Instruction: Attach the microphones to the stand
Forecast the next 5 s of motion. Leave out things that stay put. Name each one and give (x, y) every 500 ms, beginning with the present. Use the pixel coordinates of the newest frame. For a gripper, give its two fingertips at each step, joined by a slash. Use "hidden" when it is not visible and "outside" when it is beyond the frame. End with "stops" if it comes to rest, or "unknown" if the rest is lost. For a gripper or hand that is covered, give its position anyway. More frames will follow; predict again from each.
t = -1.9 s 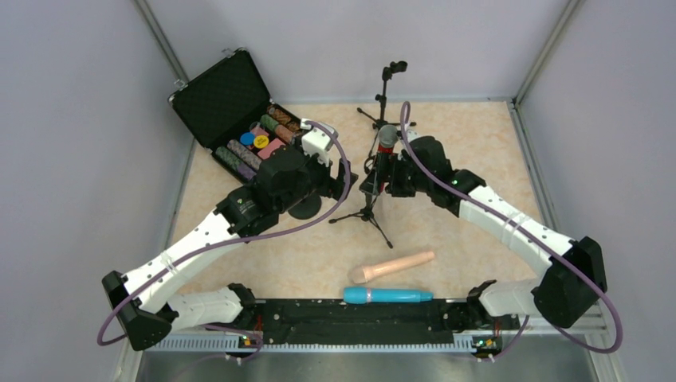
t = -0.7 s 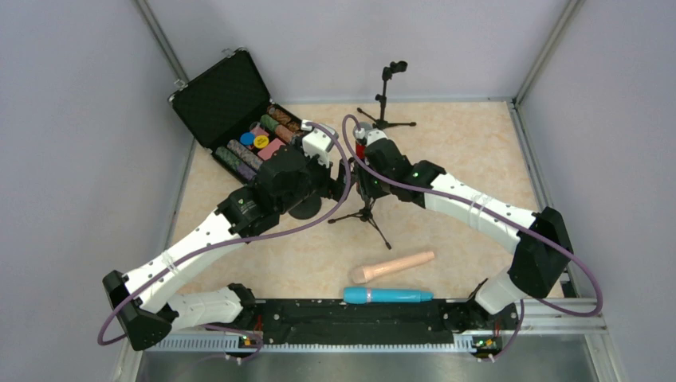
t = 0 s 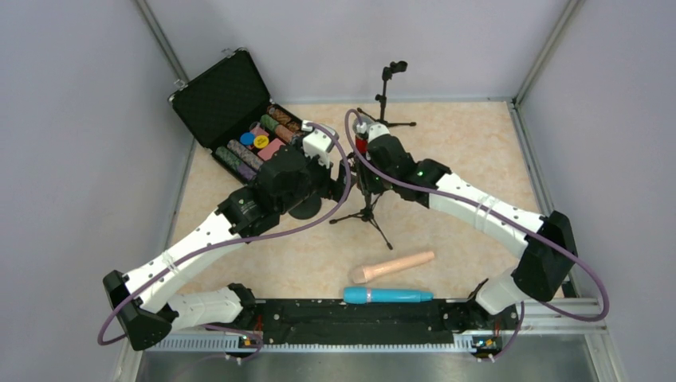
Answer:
red microphone with grey head: (362, 149) (365, 127) (378, 101) (412, 72) (463, 58) (498, 59) (500, 65) (495, 71) (490, 77) (488, 82) (488, 89)
black tripod stand with ring mount: (364, 199) (365, 185) (375, 163) (404, 134) (445, 122) (475, 122) (479, 122) (476, 124) (473, 127) stops
robot's left gripper: (329, 162)/(356, 177) (329, 165)/(356, 180) (330, 167)/(356, 182) (330, 169)/(356, 184) (332, 170)/(358, 185) (335, 171)/(361, 187) (341, 175)/(366, 190) stops
robot's right gripper: (360, 183)/(370, 180) (361, 163)/(372, 160) (372, 135)/(384, 132) (394, 103)/(407, 100) (452, 87)/(465, 86) (481, 89)/(494, 89) (480, 98)/(492, 97) (477, 96)/(488, 95) (479, 95)/(491, 94) (482, 94)/(494, 94) (476, 115)/(487, 116)

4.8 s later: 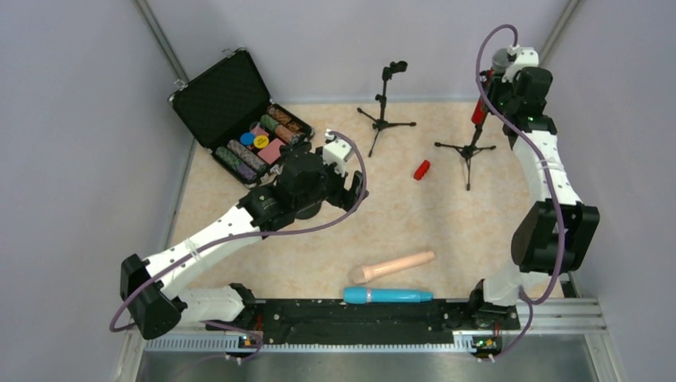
red microphone with grey head: (489, 84) (485, 98) (480, 112) (477, 120) stops
robot's left gripper: (344, 176)/(367, 192) (344, 176)/(368, 193) (344, 176)/(368, 193) (350, 180)/(373, 196) (367, 183)/(388, 199) (361, 146)/(380, 154) (304, 100)/(325, 103) (260, 109)/(294, 118) (282, 140)/(308, 160) (286, 150)/(310, 170) (284, 151)/(306, 173)
robot's right gripper: (483, 97)/(495, 97) (470, 127)/(486, 129) (466, 122)/(492, 125) (465, 111)/(492, 117) (451, 116)/(476, 122) (438, 118)/(457, 124) (410, 135)/(428, 139) (395, 151)/(411, 154) (391, 156)/(408, 160) (390, 158)/(407, 162) (388, 160)/(405, 164)

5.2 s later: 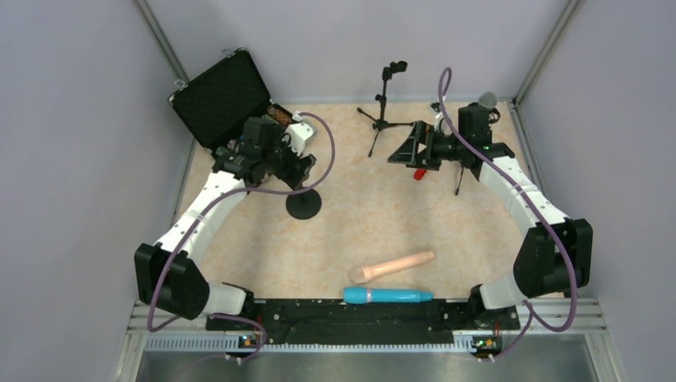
black round-base microphone stand: (302, 186) (304, 188) (327, 192) (354, 189) (361, 190) stops
robot's left gripper: (288, 157)/(307, 176) (296, 164)/(307, 174) (320, 164)/(330, 175) (352, 159)/(361, 171) (361, 157)/(371, 168) (358, 152)/(375, 173) (364, 137)/(382, 162) (357, 133)/(380, 155) (342, 175)/(365, 183) (330, 204)/(354, 204) (322, 206)/(347, 209)
robot's right gripper: (388, 160)/(404, 165) (388, 160)/(405, 164) (390, 162)/(408, 166) (394, 165)/(414, 168) (396, 169)/(418, 171) (396, 169)/(418, 171) (396, 170)/(417, 172) (397, 177)/(418, 179) (406, 191)/(428, 188) (408, 205)/(427, 199) (394, 226)/(413, 212)

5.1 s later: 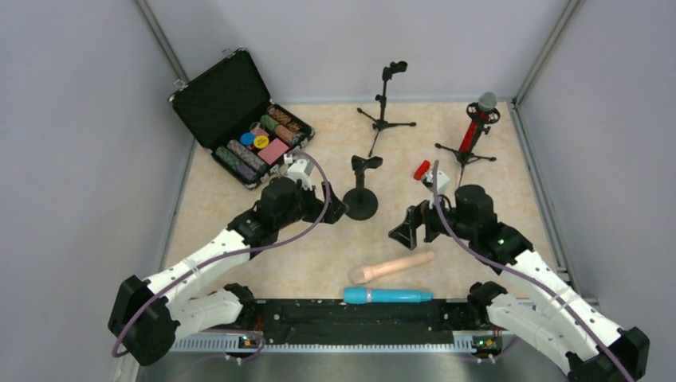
peach microphone: (392, 267) (392, 267) (392, 267) (392, 267) (389, 264) (384, 260) (381, 243) (377, 221) (373, 200) (366, 198) (361, 197)
robot's left gripper: (323, 203)/(347, 206) (325, 204)/(349, 208) (314, 193)/(339, 197) (304, 197)/(330, 200) (302, 199)/(329, 202) (295, 201)/(322, 203) (291, 201)/(318, 203) (302, 197)/(327, 201) (338, 198)/(353, 212) (354, 207)/(360, 226) (363, 216)/(367, 232)
robot's right gripper: (389, 233)/(409, 217) (376, 260)/(394, 236) (371, 271)/(385, 245) (364, 274)/(377, 249) (365, 264)/(378, 243) (366, 253)/(370, 247) (364, 242)/(369, 234) (370, 204)/(378, 196) (365, 192)/(372, 185) (357, 187)/(364, 181) (351, 187)/(357, 181)

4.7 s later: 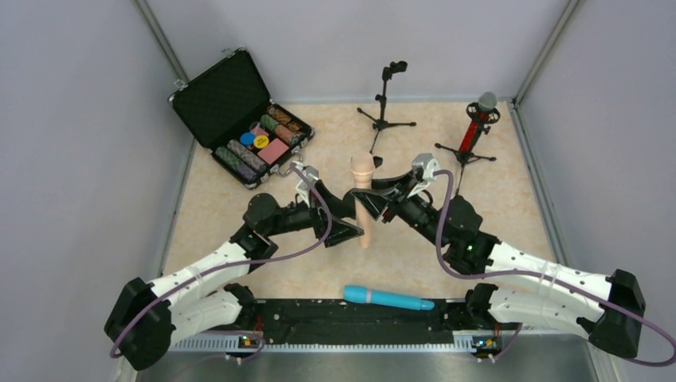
peach microphone: (363, 197) (359, 197) (359, 197) (356, 197) (362, 199) (367, 201) (370, 202) (378, 202) (387, 202) stops
robot's left gripper: (360, 212)/(364, 230) (365, 218)/(367, 226) (365, 216)/(367, 223) (359, 213)/(363, 219) (365, 221)/(368, 227) (371, 225)/(373, 231) (372, 225)/(374, 231) (361, 203)/(373, 212) (313, 186)/(338, 187) (309, 174)/(338, 184) (328, 166)/(352, 187)
robot's right gripper: (354, 187)/(361, 180) (351, 186)/(357, 180) (345, 189)/(362, 174) (363, 189)/(376, 171) (364, 203)/(367, 191) (362, 200)/(361, 195) (362, 198)/(362, 195) (371, 194)/(374, 190) (378, 195)/(383, 192) (378, 200)/(383, 197) (377, 200)/(382, 197)

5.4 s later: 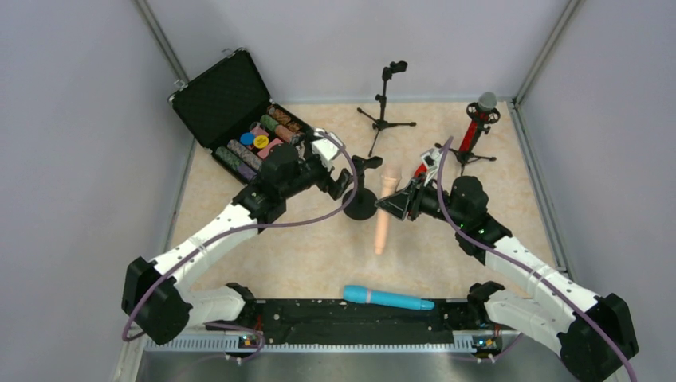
black round-base microphone stand: (361, 190) (361, 190) (361, 190) (362, 189) (362, 200) (362, 214) (361, 218) stops
peach microphone: (386, 207) (387, 206) (387, 206) (387, 206) (393, 199) (401, 190) (407, 186) (413, 183) (406, 180) (403, 178) (401, 175)
robot's left gripper: (333, 151)/(355, 175) (351, 148)/(361, 175) (362, 148)/(368, 173) (366, 161)/(368, 170) (367, 169)/(369, 179) (369, 191)/(371, 204) (366, 196)/(369, 211) (363, 185)/(370, 215) (357, 183)/(367, 214) (356, 182)/(368, 210) (351, 184)/(363, 211)
robot's right gripper: (377, 201)/(382, 197) (378, 201)/(383, 197) (377, 201)/(382, 197) (377, 202)/(383, 198) (383, 196)/(388, 192) (394, 184)/(400, 178) (402, 180)/(409, 174) (403, 180)/(410, 174) (396, 175)/(404, 170) (393, 172)/(400, 167) (392, 171)/(400, 166)

